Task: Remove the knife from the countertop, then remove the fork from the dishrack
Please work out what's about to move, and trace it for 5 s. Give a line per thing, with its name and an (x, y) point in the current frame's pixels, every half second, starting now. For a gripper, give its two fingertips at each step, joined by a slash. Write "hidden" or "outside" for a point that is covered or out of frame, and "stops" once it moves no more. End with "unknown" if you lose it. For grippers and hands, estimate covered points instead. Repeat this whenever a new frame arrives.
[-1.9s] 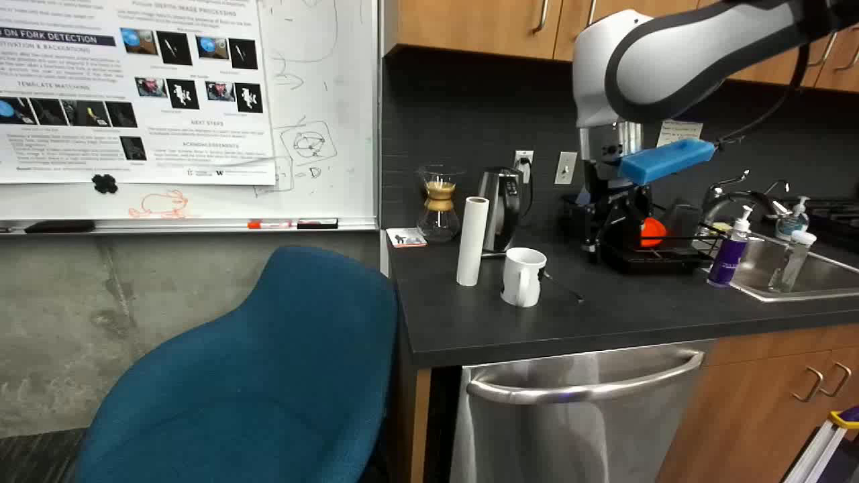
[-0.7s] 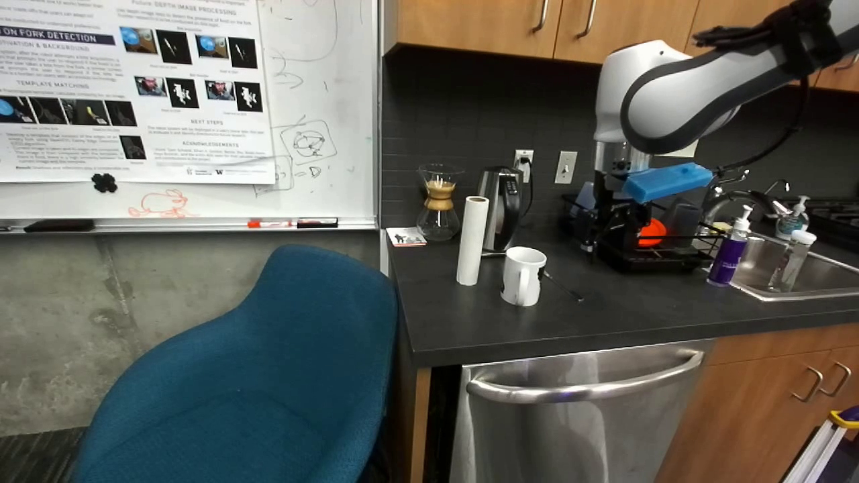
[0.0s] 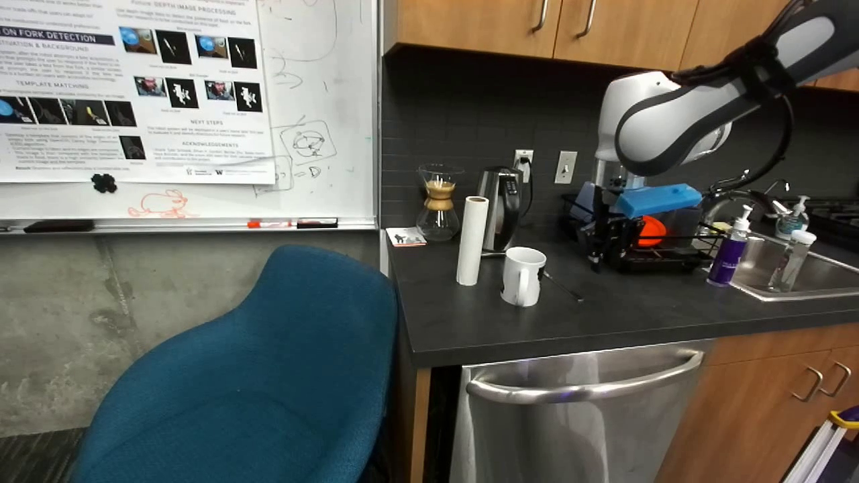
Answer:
silver table knife: (562, 286) (562, 286) (562, 286) (562, 286) (562, 286) (562, 286) (562, 286) (562, 287) (565, 292) (570, 298) (580, 307)
black robot gripper: (596, 270)/(625, 266) (582, 281)/(620, 272) (578, 282)/(613, 274) (579, 282)/(596, 279) (576, 284)/(584, 283) (575, 294)/(581, 294) (576, 299)/(581, 299) (577, 300)/(582, 300) (584, 308)/(590, 308) (595, 317)/(600, 317) (606, 328)/(612, 328)

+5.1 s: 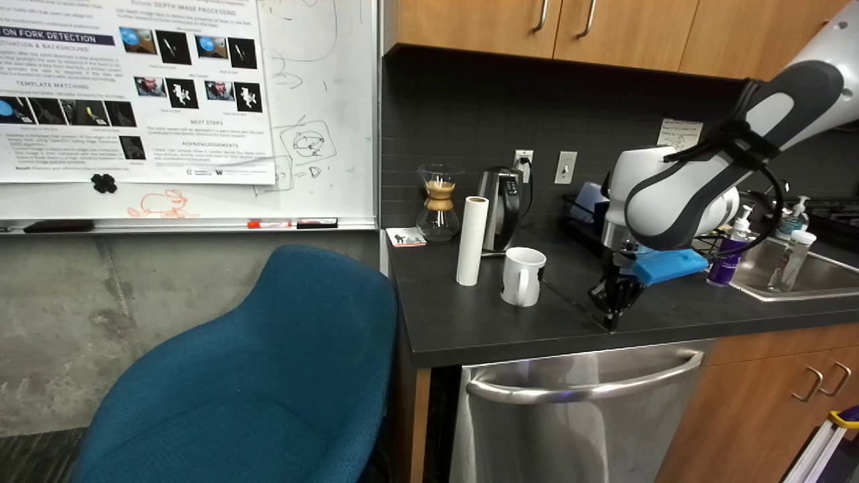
silver table knife: (581, 309) (595, 311) (616, 384) hidden hidden hidden hidden hidden hidden hidden hidden
black robot gripper: (608, 330)/(613, 330) (617, 346)/(623, 346) (613, 346)/(620, 346) (609, 332)/(619, 331) (605, 318)/(617, 316) (599, 300)/(619, 298) (590, 261)/(635, 265) (597, 229)/(648, 230) (602, 212)/(655, 207) (607, 198)/(660, 189) (604, 193)/(652, 184)

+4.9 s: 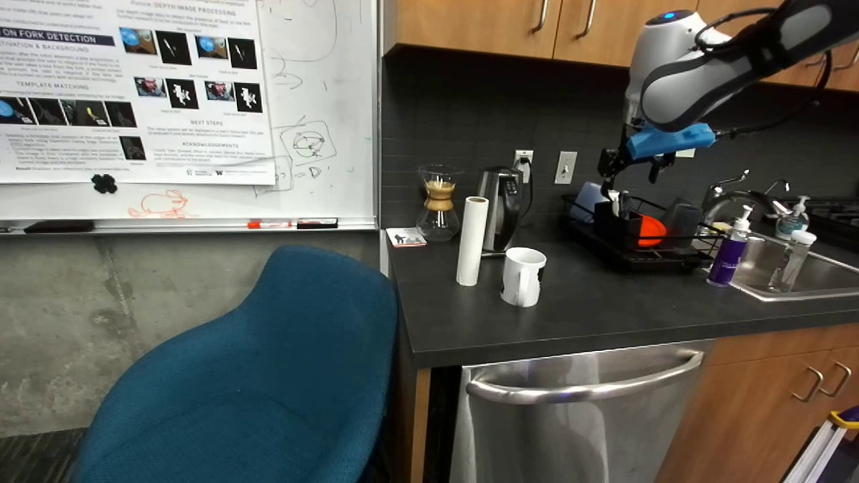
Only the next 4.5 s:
metal fork: (624, 219) (624, 219) (624, 219) (624, 219) (625, 219) (626, 216) (621, 204) (609, 193) (592, 211) (583, 243)
black robot gripper: (604, 192)/(652, 182) (604, 198)/(651, 191) (604, 204)/(650, 199) (610, 210)/(645, 206) (618, 210)/(632, 208) (621, 203)/(628, 202) (616, 191)/(622, 190) (604, 179)/(611, 177) (586, 196)/(592, 195) (575, 228)/(582, 226)

